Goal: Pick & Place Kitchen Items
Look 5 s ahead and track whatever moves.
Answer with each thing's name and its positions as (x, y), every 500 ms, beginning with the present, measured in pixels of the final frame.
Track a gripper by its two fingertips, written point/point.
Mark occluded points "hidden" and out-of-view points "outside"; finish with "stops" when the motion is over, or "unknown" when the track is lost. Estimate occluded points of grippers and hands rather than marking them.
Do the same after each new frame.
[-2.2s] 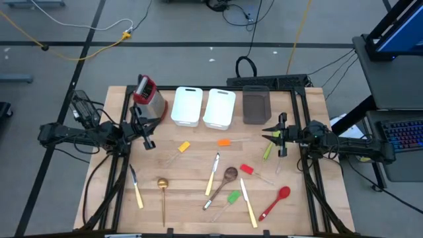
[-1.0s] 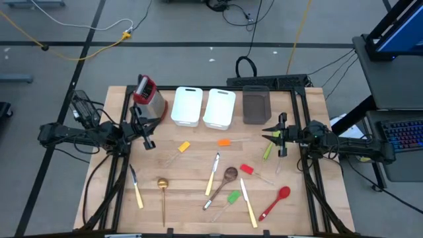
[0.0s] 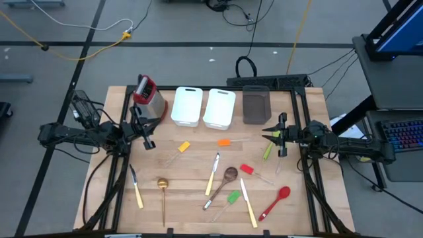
robot's left gripper: (161, 119)/(162, 121) (161, 119)/(162, 121) (161, 119)/(162, 121) (161, 119)/(161, 120) (161, 119)/(161, 121) (161, 119)/(162, 121) (164, 118)/(165, 120) (175, 118)/(177, 125) stops

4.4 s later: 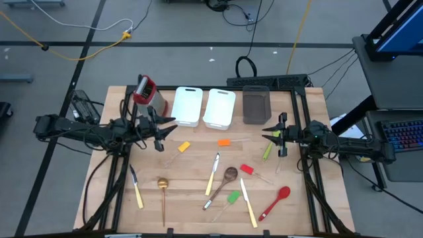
robot's left gripper: (176, 119)/(178, 125) (176, 119)/(178, 125) (177, 119)/(178, 126) (187, 124)/(189, 130) (187, 131)/(189, 137) (188, 135)/(191, 141) (184, 134)/(189, 143) (182, 134)/(187, 142) (182, 135)/(187, 142) (181, 137)/(187, 145) (180, 140)/(185, 148)
robot's right gripper: (262, 136)/(262, 132) (262, 136)/(262, 132) (262, 136)/(262, 132) (269, 129)/(270, 124) (268, 130)/(268, 122) (256, 134)/(256, 125) stops

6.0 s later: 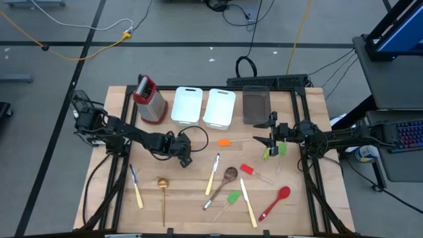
yellow silicone brush with clear handle: (177, 153) (179, 149) (186, 130) (185, 113) (185, 108) (186, 103) (186, 106) (186, 108) (189, 110) stops
robot's left gripper: (182, 150)/(183, 151) (188, 142)/(189, 142) (197, 123)/(197, 124) (195, 105)/(195, 106) (194, 92)/(195, 93) (195, 96)/(195, 96) (194, 99)/(195, 100) (193, 99)/(195, 101) (193, 97)/(196, 100) (197, 95)/(200, 98) (200, 101)/(202, 105)
robot's right gripper: (253, 135)/(253, 126) (253, 135)/(253, 126) (252, 136)/(253, 126) (252, 136)/(252, 127) (252, 137)/(252, 127) (252, 137)/(252, 127) (252, 137)/(252, 127) (251, 137)/(251, 128) (251, 138)/(251, 128) (251, 138)/(251, 128) (244, 141)/(244, 132)

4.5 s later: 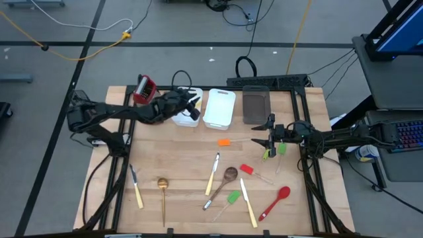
red silicone brush with clear handle: (256, 175) (256, 175) (256, 175) (256, 175) (255, 175) (252, 179) (252, 183) (252, 183) (252, 185) (251, 184) (247, 175)
robot's left gripper: (197, 95)/(200, 98) (200, 101)/(202, 105) (200, 103)/(202, 107) stops
robot's right gripper: (251, 138)/(251, 128) (244, 141)/(244, 132) (247, 169)/(246, 161) (245, 167)/(246, 159) (242, 170)/(242, 162) (245, 170)/(245, 166) (248, 173)/(249, 165) (247, 173)/(250, 167) (248, 177)/(250, 173) (249, 175)/(249, 175) (246, 168)/(246, 168)

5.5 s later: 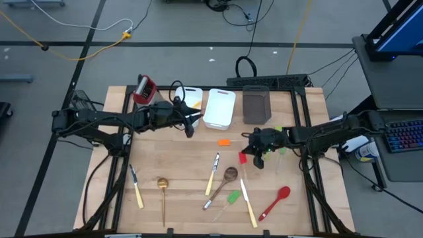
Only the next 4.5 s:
red silicone brush with clear handle: (244, 166) (232, 147) (225, 141) (217, 135) (215, 128) (215, 124) (207, 116) (198, 108) (186, 99) (186, 103)
robot's left gripper: (202, 111)/(204, 115) (210, 125)/(212, 129) (219, 130)/(219, 135) (218, 128)/(220, 138) (217, 124)/(219, 131) (218, 126)/(218, 126) (216, 122)/(216, 122) (203, 111)/(203, 111) (189, 101)/(189, 102) (189, 107)/(189, 107)
robot's right gripper: (241, 151)/(241, 151) (234, 136)/(234, 136) (232, 132)/(232, 132) (227, 126)/(227, 126) (228, 120)/(228, 120) (229, 117)/(229, 115) (228, 121)/(229, 114) stops

